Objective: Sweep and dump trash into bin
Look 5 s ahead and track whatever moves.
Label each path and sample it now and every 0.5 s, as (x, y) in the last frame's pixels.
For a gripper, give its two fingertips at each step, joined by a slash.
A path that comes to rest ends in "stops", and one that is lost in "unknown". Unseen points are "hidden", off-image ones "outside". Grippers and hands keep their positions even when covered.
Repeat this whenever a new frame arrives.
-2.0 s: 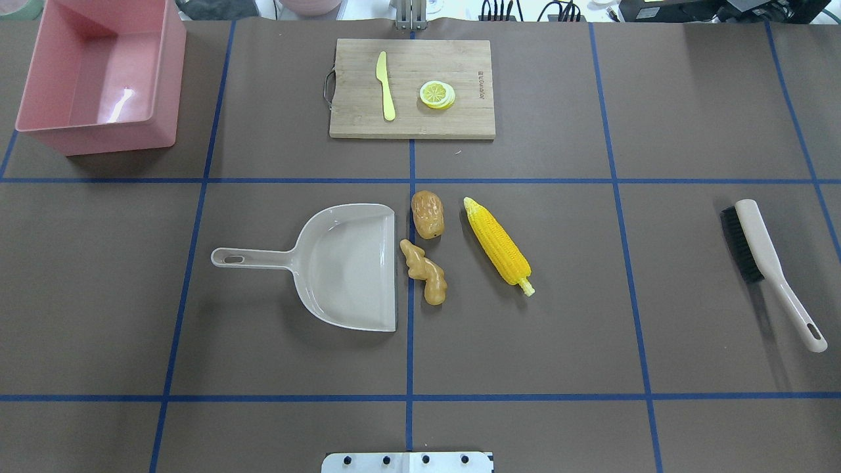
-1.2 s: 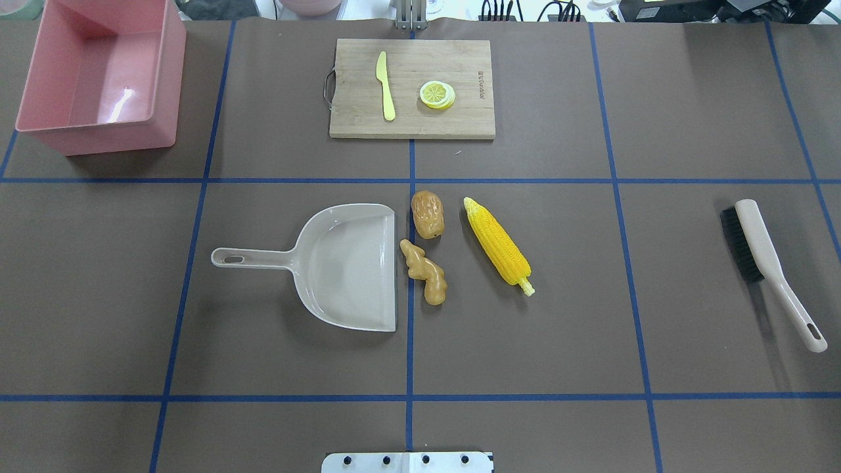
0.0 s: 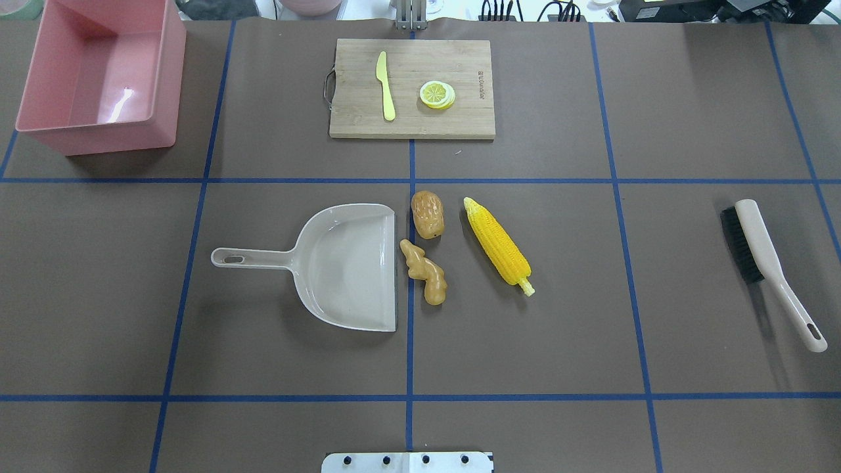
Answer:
robot's left gripper: outside outside outside (53, 111)/(86, 146) (172, 138)/(191, 181) (230, 155)/(241, 204) (242, 157)/(247, 210) (245, 170)/(246, 223) (253, 204)/(253, 254) (265, 241)/(265, 291) (269, 244)/(267, 293)
robot's right gripper: outside outside outside outside outside (833, 305)/outside (809, 313)/outside (784, 317)/(837, 320) (774, 324)/(827, 326) (775, 326)/(824, 328) (777, 328)/(821, 330)

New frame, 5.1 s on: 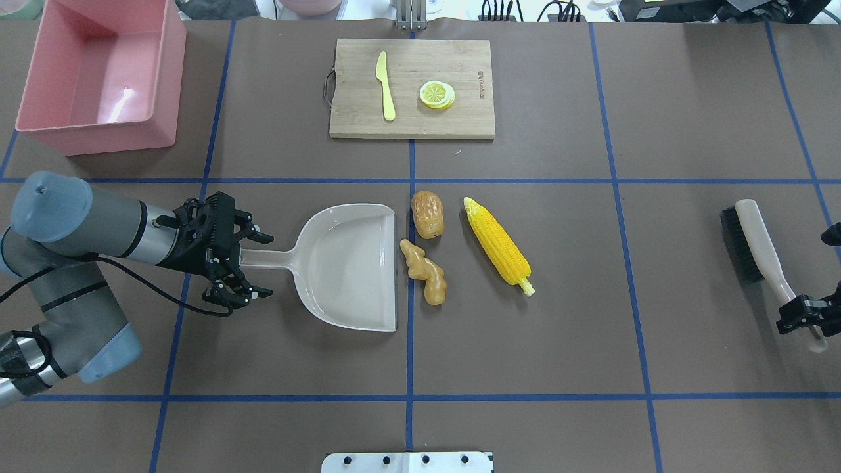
white brush with black bristles: (767, 264) (765, 264) (759, 265) (722, 258) (684, 251) (640, 245) (599, 253) (559, 266) (526, 272) (505, 268) (491, 267)
yellow corn cob: (498, 244) (498, 244) (498, 244) (498, 244) (498, 244) (498, 244) (496, 246) (493, 247) (486, 249) (471, 251) (453, 253)
robot's left gripper: (272, 244)/(269, 292) (280, 242)/(279, 289) (281, 243)/(279, 290) (284, 242)/(283, 289) stops
robot's right gripper: (777, 329)/(820, 331) (783, 333)/(805, 334) (775, 336)/(791, 336) (727, 330)/(743, 328) (702, 327)/(717, 324) (662, 318)/(677, 316) (606, 323)/(622, 320) (563, 336)/(578, 334) (537, 345)/(553, 342) (517, 340)/(533, 338) (499, 340)/(515, 338)

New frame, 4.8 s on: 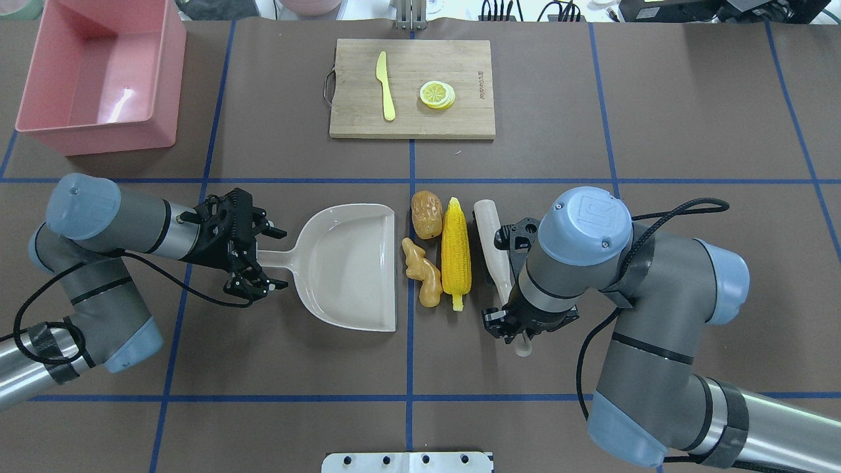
white brush with black bristles: (497, 267) (481, 268) (466, 269) (453, 269) (444, 267) (455, 249) (472, 226) (476, 207) (463, 201) (448, 210) (432, 219)
yellow corn cob: (456, 252) (447, 254) (438, 255) (430, 256) (425, 256) (427, 256) (429, 256) (428, 256) (428, 256) (429, 262) (430, 268)
brown potato: (427, 214) (420, 214) (413, 213) (408, 212) (405, 210) (405, 210) (405, 210) (407, 210) (407, 210) (405, 212) (389, 223)
ginger root: (422, 272) (415, 272) (409, 273) (403, 273) (397, 272) (398, 271) (398, 271) (399, 270) (399, 269) (400, 272) (405, 283)
robot's right gripper: (507, 340)/(523, 338) (486, 341)/(502, 339) (471, 344)/(487, 342) (460, 345)/(477, 342) (450, 343)/(466, 341) (445, 338)/(462, 336) (477, 300)/(493, 299) (504, 277)/(519, 272) (498, 266)/(510, 259) (487, 266)/(499, 259) (470, 280)/(482, 271)

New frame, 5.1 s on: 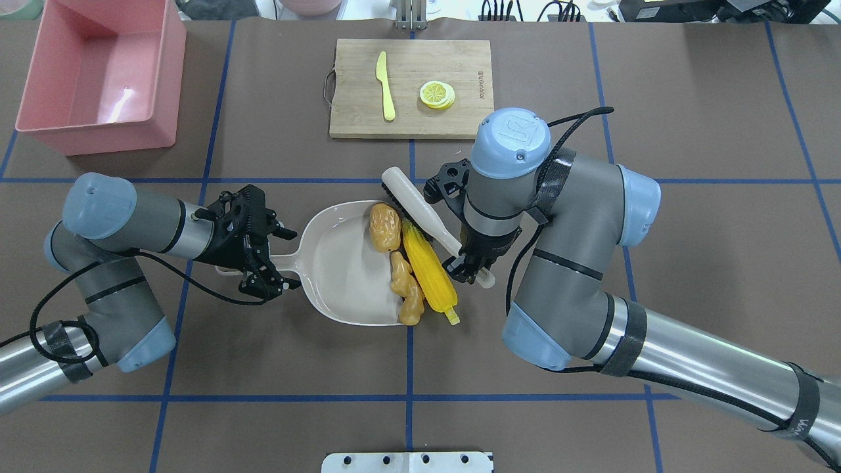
white brush with black bristles: (428, 221) (452, 207) (474, 202) (495, 228) (497, 264) (484, 293) (466, 315) (440, 308) (412, 297) (394, 287) (408, 284)
yellow corn cob: (430, 269) (430, 269) (430, 269) (430, 269) (430, 269) (429, 269) (429, 268) (409, 263) (386, 258) (368, 253) (370, 251)
brown potato: (384, 227) (381, 227) (380, 227) (380, 227) (380, 227) (380, 227) (380, 227) (369, 229) (356, 232) (345, 233) (341, 232)
ginger root: (406, 286) (407, 287) (407, 288) (407, 288) (407, 288) (406, 288) (405, 288) (381, 286) (353, 283) (331, 281) (332, 281)
robot's right gripper: (468, 281)/(480, 273) (481, 270)/(493, 262) (510, 260)/(523, 253) (513, 294)/(529, 291) (496, 334)/(513, 334) (485, 370)/(503, 371) (466, 391)/(484, 391) (432, 374)/(449, 375) (396, 362)/(413, 363) (367, 361)/(385, 363) (354, 363)/(372, 365)

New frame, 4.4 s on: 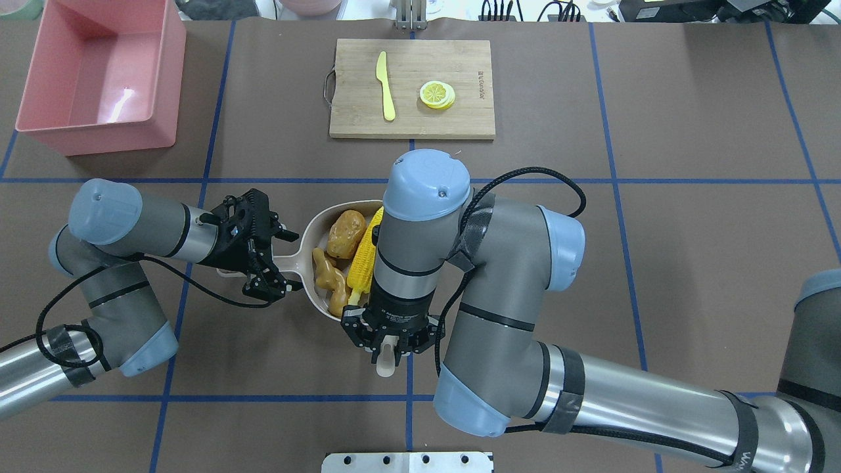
white dustpan: (343, 261) (343, 261) (344, 260) (344, 259) (344, 259) (345, 257) (348, 254) (350, 251) (337, 222) (282, 167) (205, 119)
white brush with black bristles: (390, 288) (405, 285) (419, 282) (438, 278) (516, 254) (632, 251) (736, 252) (806, 255) (817, 261) stops
yellow corn cob: (368, 254) (369, 251) (371, 249) (372, 247) (372, 247) (374, 245) (377, 239) (380, 230) (366, 198) (303, 141) (217, 89)
brown potato: (346, 234) (342, 232) (338, 230) (335, 229) (335, 229) (338, 227) (341, 223) (343, 219) (327, 192) (264, 145) (181, 107)
ginger root: (331, 281) (332, 281) (332, 280) (332, 280) (332, 280) (334, 277) (338, 274) (340, 271) (330, 245) (275, 188) (196, 134)
robot's left gripper: (297, 241)/(301, 286) (297, 241)/(301, 286) (298, 241)/(301, 286) (298, 241)/(301, 286) (297, 241)/(301, 286) (298, 244)/(301, 284) (302, 257)/(304, 273) (305, 256)/(307, 272) (291, 233)/(293, 249) (254, 174)/(262, 187) (175, 120)/(187, 126)
robot's right gripper: (374, 361)/(392, 363) (352, 363)/(370, 365) (387, 360)/(405, 362) (422, 352)/(440, 354) (508, 330)/(525, 332) (635, 328)/(652, 328) (764, 332)/(782, 330) (840, 333)/outside outside stops

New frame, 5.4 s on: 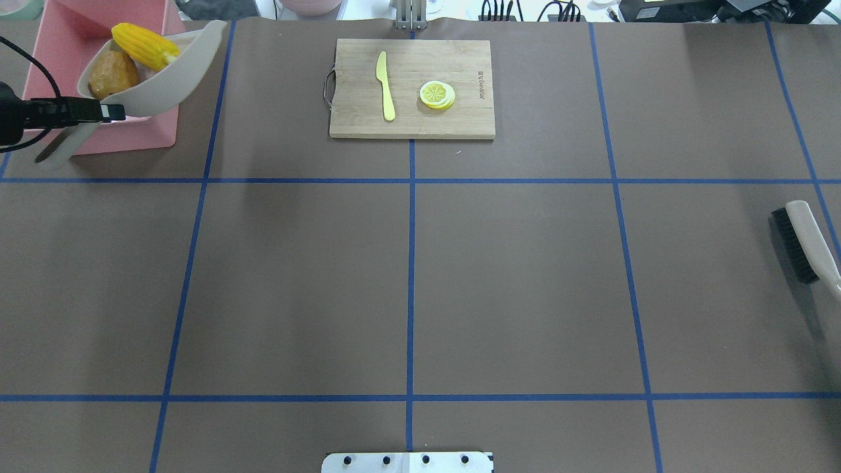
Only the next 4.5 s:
white dustpan: (142, 80) (92, 72) (52, 60) (45, 54) (52, 52) (58, 49) (62, 46) (73, 41) (96, 22) (132, 21)
yellow corn cob: (146, 46) (105, 71) (106, 92) (117, 111) (117, 124) stops
brown potato: (113, 76) hidden hidden hidden (78, 75) (91, 82) (112, 94) (127, 105) stops
ginger root: (131, 89) hidden (78, 67) (99, 63) (116, 61) (117, 61) (118, 60) (118, 59) (116, 59) (106, 58)
robot's left gripper: (113, 117)/(125, 115) (63, 120)/(71, 109) (12, 103)/(19, 88) (9, 97)/(16, 82) (20, 92)/(26, 76) (24, 88)/(30, 71) (23, 88)/(29, 72) (25, 84)/(33, 76) (34, 50)/(44, 54) (66, 32)/(78, 48)
robot's right gripper: outside outside outside (840, 333)/outside outside outside outside outside stops

